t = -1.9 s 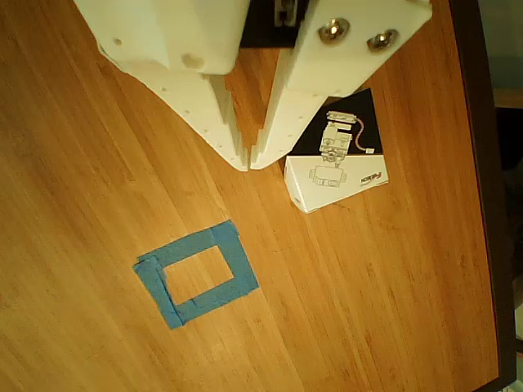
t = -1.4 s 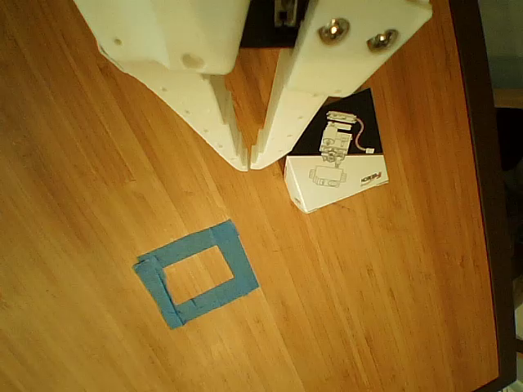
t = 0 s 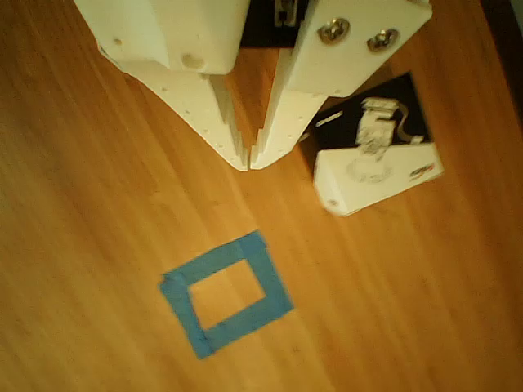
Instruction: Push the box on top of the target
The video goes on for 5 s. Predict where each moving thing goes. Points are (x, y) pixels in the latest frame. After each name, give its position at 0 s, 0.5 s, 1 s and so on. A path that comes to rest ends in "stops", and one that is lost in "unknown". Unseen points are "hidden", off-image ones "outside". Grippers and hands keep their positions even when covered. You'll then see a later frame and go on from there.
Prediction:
black and white box: (369, 145) (358, 158) (348, 171) (288, 185) (229, 216) (161, 241) (158, 233) (155, 225) (158, 218) (150, 204) (157, 209)

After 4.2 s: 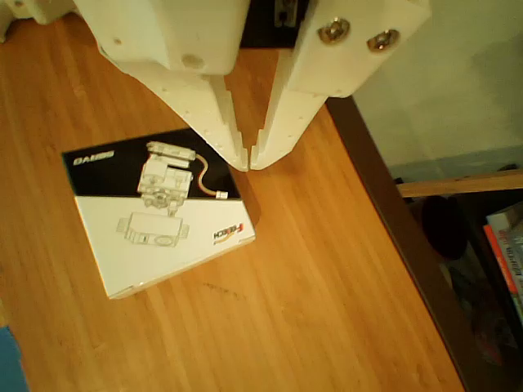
black and white box: (159, 208) (144, 202) (165, 214) (186, 224) (156, 212) (159, 223) (197, 231) (207, 233) (193, 227) (181, 222) (170, 217)

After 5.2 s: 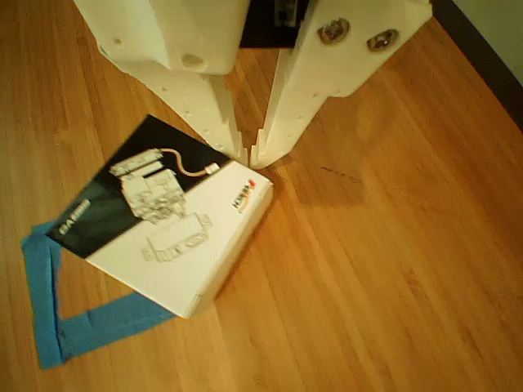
black and white box: (166, 216) (125, 204) (123, 185) (139, 184) (141, 177) (141, 172) (142, 172) (118, 194) (126, 208) (141, 211) (152, 214)

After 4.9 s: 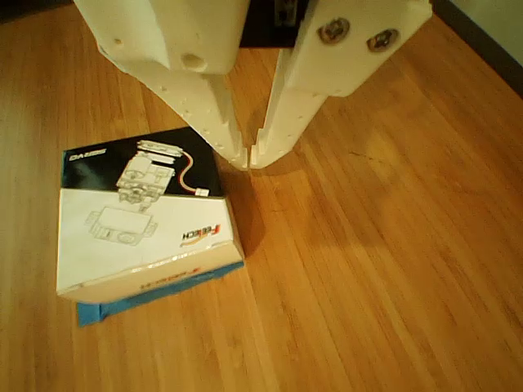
black and white box: (150, 214) (159, 216) (160, 212) (157, 200) (151, 185) (145, 169) (124, 171) (161, 185) (197, 200) (213, 212) (212, 209)

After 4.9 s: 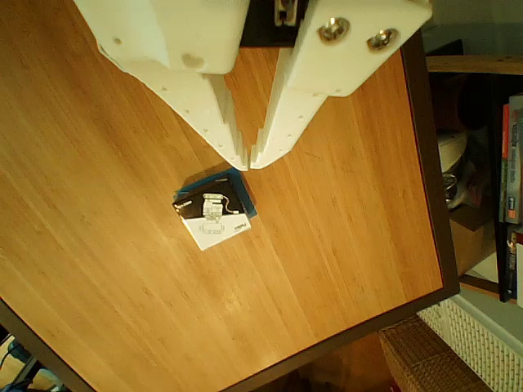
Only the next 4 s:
black and white box: (212, 212) (208, 199) (212, 206) (215, 212) (211, 227) (204, 245) (203, 255) stops

